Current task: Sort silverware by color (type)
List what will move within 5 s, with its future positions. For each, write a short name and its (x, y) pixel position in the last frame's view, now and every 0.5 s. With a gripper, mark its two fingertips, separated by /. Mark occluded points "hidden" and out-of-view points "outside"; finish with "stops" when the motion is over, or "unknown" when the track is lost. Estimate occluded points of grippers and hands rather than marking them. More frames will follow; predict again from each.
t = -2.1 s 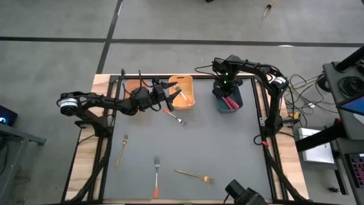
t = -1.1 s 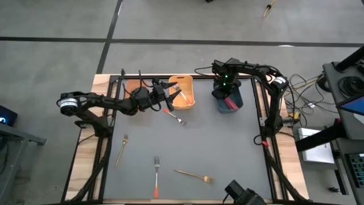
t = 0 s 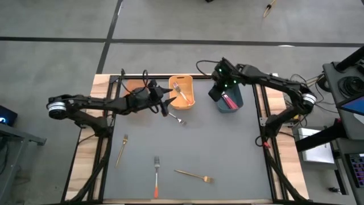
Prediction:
robot's left gripper: (173, 90)/(176, 97) (169, 101)/(172, 107) (173, 110)/(174, 116) (169, 116)/(170, 123) (173, 114)/(174, 120) (173, 114)/(173, 120) (173, 115)/(174, 121) (173, 120)/(174, 122) (173, 116)/(173, 118) stops
robot's right gripper: (211, 92)/(213, 90) (201, 101)/(201, 99) (201, 111)/(201, 109) (204, 111)/(204, 108) stops

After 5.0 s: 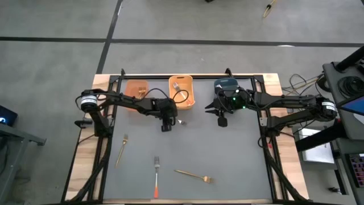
orange-handled fork: (175, 118) (176, 122) (176, 122) (179, 118) (180, 102) (175, 93) (172, 89) (172, 91) (173, 95) hidden hidden
robot's left gripper: (172, 116)/(172, 121) (172, 119)/(173, 123) (172, 124)/(173, 124) (177, 120)/(177, 120) (177, 102)/(178, 102) (173, 93)/(173, 93) (170, 91)/(170, 91) (170, 91)/(170, 91) (174, 96)/(176, 98) (176, 104)/(177, 110) (181, 102)/(182, 108)
robot's right gripper: (205, 111)/(205, 109) (205, 111)/(205, 109) (204, 111)/(204, 108) (203, 110)/(203, 108) (196, 108)/(196, 106) (183, 97)/(184, 93) (173, 89)/(175, 85) (171, 85)/(172, 83) (172, 90)/(172, 90) (183, 106)/(183, 106) (182, 106)/(182, 106)

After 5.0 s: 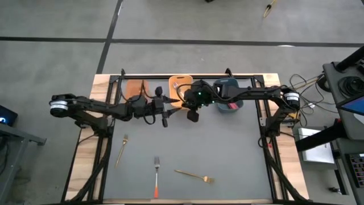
robot's left gripper: (180, 101)/(181, 107) (188, 102)/(189, 108) (186, 99)/(186, 99) (178, 93)/(178, 93) (171, 102)/(171, 102) (164, 114)/(164, 114) (152, 99)/(152, 99) stops
robot's right gripper: (182, 106)/(182, 106) (183, 106)/(183, 106) (182, 106)/(182, 105) (181, 102)/(183, 96) (181, 109)/(183, 104) (172, 118)/(174, 114) (162, 121)/(163, 117) (162, 122)/(163, 117) (164, 122)/(165, 118) (163, 121)/(163, 118) (165, 127)/(166, 122)

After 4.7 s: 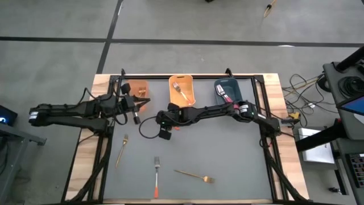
orange-handled fork: (167, 123) (167, 123) (166, 123) hidden (175, 126) (175, 126) (175, 126) (175, 123) (178, 107) (181, 94) (181, 93)
robot's right gripper: (162, 123)/(163, 120) (169, 129)/(170, 123) (168, 127)/(169, 124) (178, 129)/(178, 128) (172, 129)/(173, 126) (170, 128)/(171, 125) (171, 127)/(171, 127) (171, 124)/(171, 124) (172, 104)/(172, 104) (179, 87)/(179, 87) (181, 90)/(181, 90)

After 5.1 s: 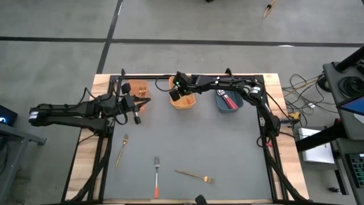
robot's left gripper: (151, 99)/(151, 99) (151, 99)/(151, 99) (151, 99)/(151, 99) (151, 99)/(151, 99) (151, 99)/(151, 99) (151, 100)/(151, 100) (150, 114)/(150, 114) (141, 142)/(141, 142) (124, 146)/(124, 146) (123, 144)/(124, 145) (120, 143)/(124, 145)
robot's right gripper: (181, 90)/(181, 90) (182, 92)/(182, 92) (181, 92)/(182, 92) (180, 93)/(183, 91) (178, 88)/(180, 87) (178, 98)/(179, 95) (187, 109)/(188, 106) (191, 111)/(191, 108) (190, 111)/(191, 108) (191, 107)/(191, 105) (191, 106)/(192, 103)

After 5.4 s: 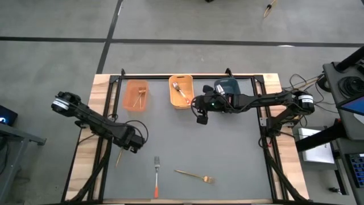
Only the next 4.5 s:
gold fork: (122, 150) (122, 150) (126, 149) (131, 143) (136, 134) (141, 126) (141, 116) (141, 106) (140, 96) (140, 94)
robot's left gripper: (121, 144)/(124, 145) (123, 145)/(123, 145) (130, 145)/(130, 145) (134, 142)/(134, 142) (138, 130)/(138, 130) (143, 120)/(143, 120) (148, 107)/(148, 107) (141, 95)/(141, 95) (136, 92)/(136, 92) (133, 94)/(133, 94)
robot's right gripper: (192, 105)/(192, 102) (192, 105)/(193, 102) (191, 105)/(192, 102) (189, 106)/(190, 103) (189, 108)/(190, 105) (188, 115)/(188, 112) (190, 119)/(190, 117) (192, 119)/(192, 116) (193, 116)/(193, 114) (196, 113)/(196, 110)

